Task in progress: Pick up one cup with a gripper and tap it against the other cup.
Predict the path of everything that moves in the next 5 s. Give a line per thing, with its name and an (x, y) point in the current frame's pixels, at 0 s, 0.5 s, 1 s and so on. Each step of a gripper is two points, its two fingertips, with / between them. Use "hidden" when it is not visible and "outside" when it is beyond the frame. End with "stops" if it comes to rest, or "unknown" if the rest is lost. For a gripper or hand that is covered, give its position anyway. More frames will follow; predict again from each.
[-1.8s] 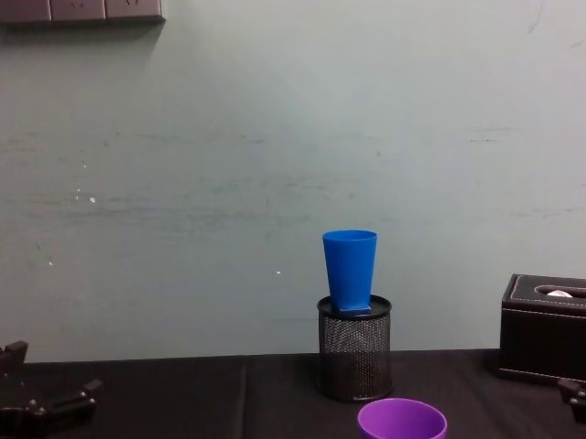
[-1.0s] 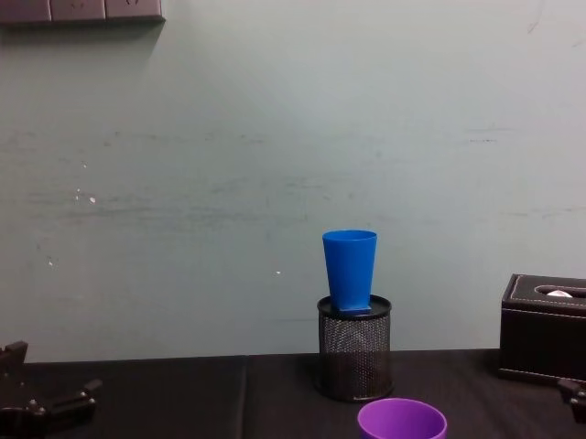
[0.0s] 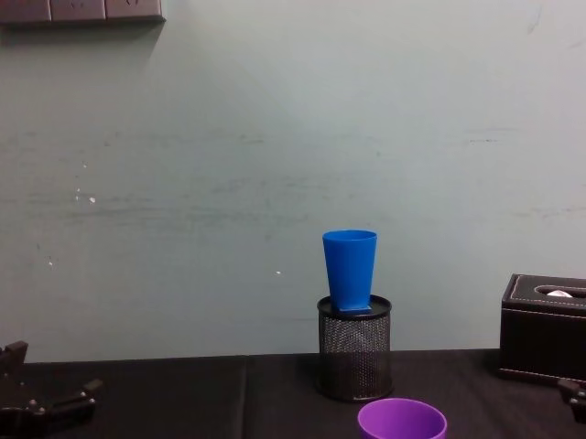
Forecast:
robot's right gripper: (565, 391)/outside (565, 391)/outside (570, 373)/outside (565, 367)/outside outside/(555, 400) outside/(502, 423) outside/(468, 427) outside/(426, 419) outside/(409, 410) outside/(408, 406) outside/(402, 410)

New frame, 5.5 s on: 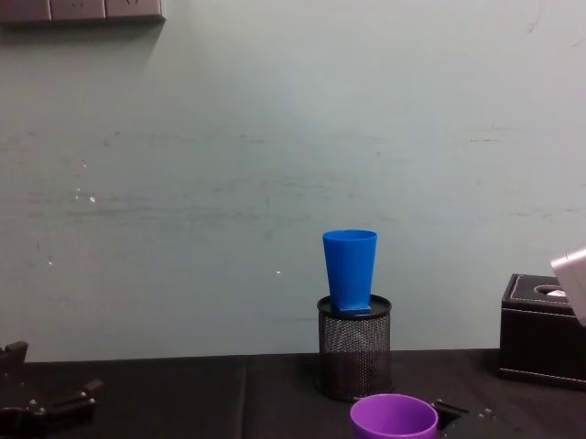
purple plastic cup: (393, 437) (392, 437) (396, 407) (396, 345) (388, 280) (387, 266) stops
robot's right gripper: outside/(399, 412) outside/(394, 415) (367, 416)/(400, 388) (365, 319)/(398, 301) (357, 253)/(389, 238) (354, 243)/(387, 229) stops

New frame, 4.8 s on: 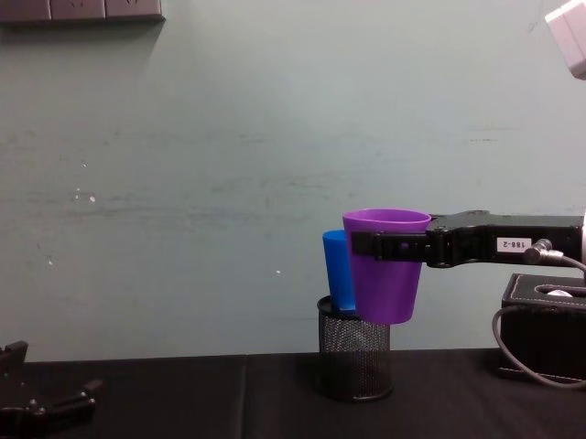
purple plastic cup: (386, 264) (386, 264) (386, 264) (386, 264) (386, 264) (396, 248) (418, 208) (400, 203) (381, 209) (372, 214) (364, 216)
robot's right gripper: (355, 243)/(387, 229) (355, 243)/(387, 229) (355, 243)/(387, 229) (355, 243)/(387, 229) (355, 243)/(387, 229) (355, 243)/(387, 229) (395, 176)/(431, 168) (369, 180)/(402, 174) (356, 183)/(387, 177) (345, 194)/(374, 188) (339, 194)/(368, 188)

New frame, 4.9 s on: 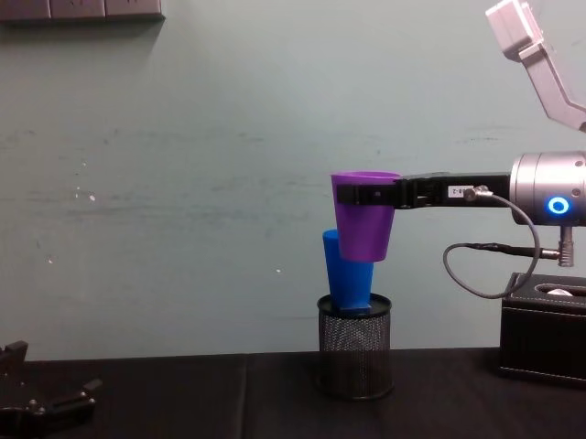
purple plastic cup: (364, 215) (361, 220) (359, 219) (358, 216) (359, 215) (362, 215) (363, 212) (360, 213) (354, 215) (347, 216) (349, 228)
robot's right gripper: (340, 194)/(369, 188) (337, 201)/(365, 194) (337, 199)/(365, 193) (333, 196)/(361, 189) (337, 196)/(368, 190) (338, 195)/(368, 189) (339, 193)/(369, 187) (336, 193)/(366, 188) (329, 193)/(360, 188) (318, 192)/(353, 186) (316, 204)/(354, 194)

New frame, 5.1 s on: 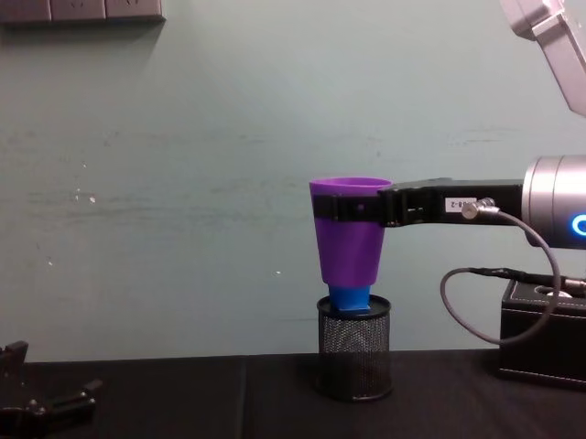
purple plastic cup: (350, 230) (365, 256) (381, 281) (380, 280) (379, 279) (379, 279) (379, 281) (378, 287) (377, 292) (378, 342) (379, 409)
robot's right gripper: (318, 208)/(357, 198) (336, 234)/(378, 220) (346, 259)/(389, 246) (344, 258)/(388, 245) (344, 257)/(387, 244) (344, 257)/(387, 244) (344, 257)/(387, 244) (344, 257)/(387, 244) (341, 266)/(384, 250) (342, 321)/(384, 303) (346, 393)/(387, 375)

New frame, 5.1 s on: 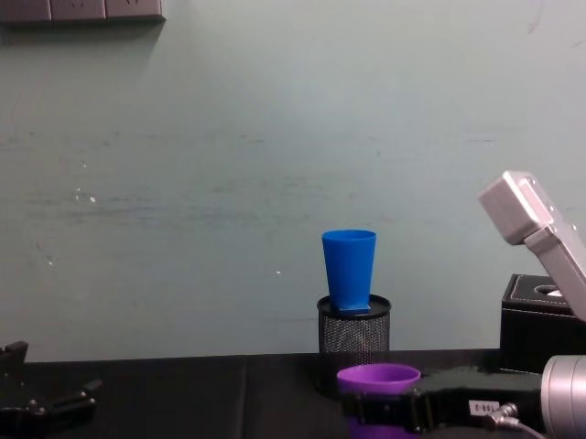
purple plastic cup: (379, 423) (377, 437) (373, 437) (371, 437) (372, 437) (374, 437) stops
robot's right gripper: (345, 403)/(387, 384) (343, 422)/(383, 399) (337, 422)/(377, 397) (335, 426)/(375, 401) (333, 429)/(378, 401) (329, 432)/(384, 398) (330, 419)/(384, 384) (329, 357)/(386, 324) (392, 333)/(458, 301) (438, 362)/(508, 333) (437, 363)/(507, 334)

